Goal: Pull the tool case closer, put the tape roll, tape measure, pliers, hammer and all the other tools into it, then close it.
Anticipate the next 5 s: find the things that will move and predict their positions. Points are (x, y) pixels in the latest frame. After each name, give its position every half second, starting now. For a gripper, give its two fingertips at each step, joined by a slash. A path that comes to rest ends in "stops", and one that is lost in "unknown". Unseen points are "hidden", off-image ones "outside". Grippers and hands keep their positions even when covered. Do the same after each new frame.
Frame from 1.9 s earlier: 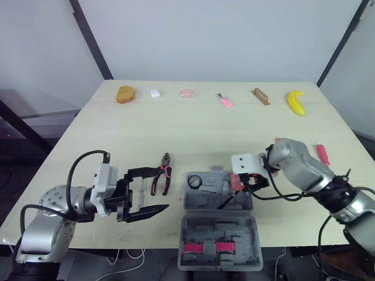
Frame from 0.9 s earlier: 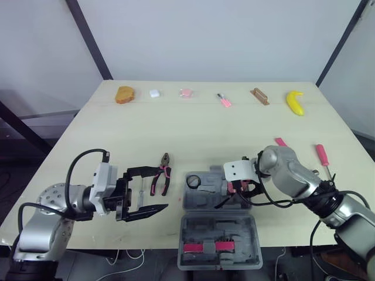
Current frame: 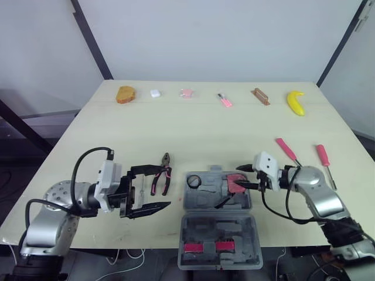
left gripper: (168, 169)/(171, 203) (169, 169)/(173, 201) (168, 169)/(173, 200) (161, 171)/(168, 200) (130, 181)/(144, 201) (98, 195)/(118, 206) (81, 210)/(104, 218) (108, 172)/(131, 178) (141, 174)/(166, 173) (149, 173)/(172, 172) (157, 172)/(178, 171)
right gripper: (236, 168)/(234, 182) (235, 174)/(233, 187) (235, 176)/(233, 189) (246, 179)/(242, 192) (301, 186)/(286, 198) (355, 198)/(330, 208) (374, 215)/(352, 222) (316, 172)/(300, 191) (280, 149)/(269, 174) (278, 155)/(269, 181) (277, 160)/(268, 188)

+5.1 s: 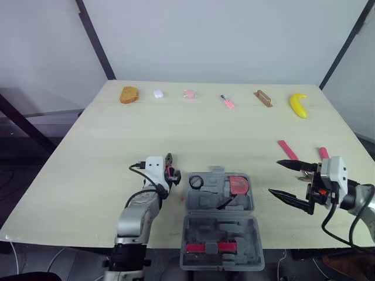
pink and black pliers: (166, 175) (168, 174) (168, 145) (192, 152) (215, 160) (238, 168) (237, 173) (238, 176) (234, 183) (222, 189) (215, 195)
left gripper: (158, 172)/(179, 171) (165, 172)/(174, 170) (166, 141)/(178, 145) (193, 149)/(202, 155) (221, 156)/(225, 165) (248, 163)/(248, 176) (242, 163)/(241, 180) (232, 155)/(230, 182) (188, 167)/(187, 197) (166, 174)/(164, 207) (163, 173)/(162, 207)
right gripper: (277, 162)/(268, 189) (274, 163)/(267, 191) (274, 158)/(266, 184) (267, 160)/(260, 184) (259, 162)/(254, 184) (252, 163)/(248, 184) (249, 172)/(249, 180) (251, 175)/(251, 182) (247, 182)/(247, 189) (233, 187)/(233, 194) (226, 192)/(226, 198)

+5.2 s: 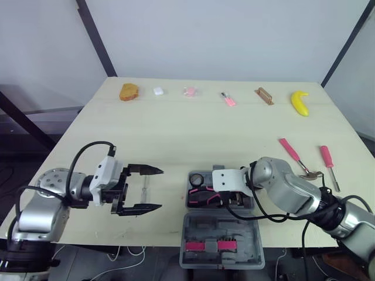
left gripper: (164, 172)/(162, 205) (167, 170)/(166, 203) (170, 169)/(169, 201) (170, 170)/(169, 202) (169, 174)/(169, 205) (163, 176)/(164, 206) (138, 181)/(146, 206) (114, 187)/(127, 206) (98, 191)/(115, 207) (119, 191)/(133, 212) (143, 200)/(151, 213)
right gripper: (223, 194)/(223, 200) (219, 183)/(217, 194) (216, 177)/(213, 190) (215, 189)/(215, 191) (213, 190)/(213, 193) (221, 194)/(219, 197) (270, 198)/(261, 204) (319, 203)/(303, 211) (357, 205)/(337, 217) (356, 200)/(340, 216) (319, 204)/(309, 215)

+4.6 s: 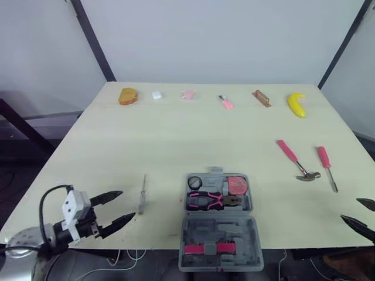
grey tool case: (220, 222) (220, 222) (220, 222) (220, 222) (220, 221) (219, 221) (219, 219) (218, 213) (217, 202) (217, 197) (216, 194)
pink tape measure: (237, 186) (237, 186) (237, 186) (237, 185) (236, 185) (236, 184) (235, 182) (234, 177) (234, 170) (234, 167) (234, 165)
pink and black pliers: (213, 201) (213, 201) (213, 201) (213, 201) (212, 200) (212, 200) (212, 198) (211, 193) (211, 184) (211, 180) (211, 177)
black tape roll: (195, 183) (195, 183) (195, 183) (195, 183) (194, 182) (194, 181) (193, 181) (192, 177) (194, 168) (195, 164) (195, 162)
left gripper: (123, 191)/(136, 212) (148, 202)/(154, 214) (173, 213)/(173, 215) (176, 213)/(176, 215) (181, 212)/(181, 214) (186, 211)/(186, 213) (188, 210)/(188, 212) (188, 205)/(188, 207) (189, 194)/(189, 196) (189, 189)/(189, 191) (189, 186)/(189, 188)
right gripper: (356, 198)/(340, 215) (309, 205)/(301, 215) (262, 212)/(262, 214) (252, 214)/(252, 216) (250, 213)/(250, 215) (247, 212)/(247, 214) (246, 209)/(246, 211) (245, 203)/(245, 205) (243, 195)/(243, 197) (242, 191)/(242, 193) (242, 188)/(242, 190)

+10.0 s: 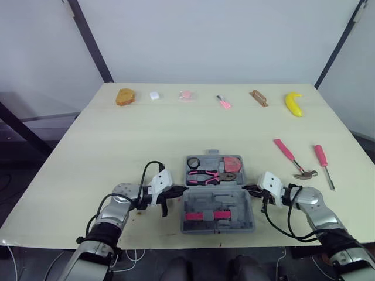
left gripper: (189, 187)/(189, 189) (189, 188)/(189, 190) (174, 181)/(175, 182) (132, 186)/(139, 191) (90, 203)/(108, 210) (86, 204)/(110, 212) (111, 200)/(135, 202) (127, 198)/(152, 195) (131, 194)/(155, 192) (134, 193)/(151, 192) (137, 193)/(144, 192)
right gripper: (241, 187)/(241, 188) (243, 187)/(243, 188) (261, 184)/(261, 186) (304, 191)/(300, 194) (355, 210)/(343, 215) (374, 214)/(354, 222) (338, 190)/(319, 207) (293, 173)/(286, 202) (279, 171)/(277, 204) (278, 173)/(275, 206) (275, 176)/(272, 210)

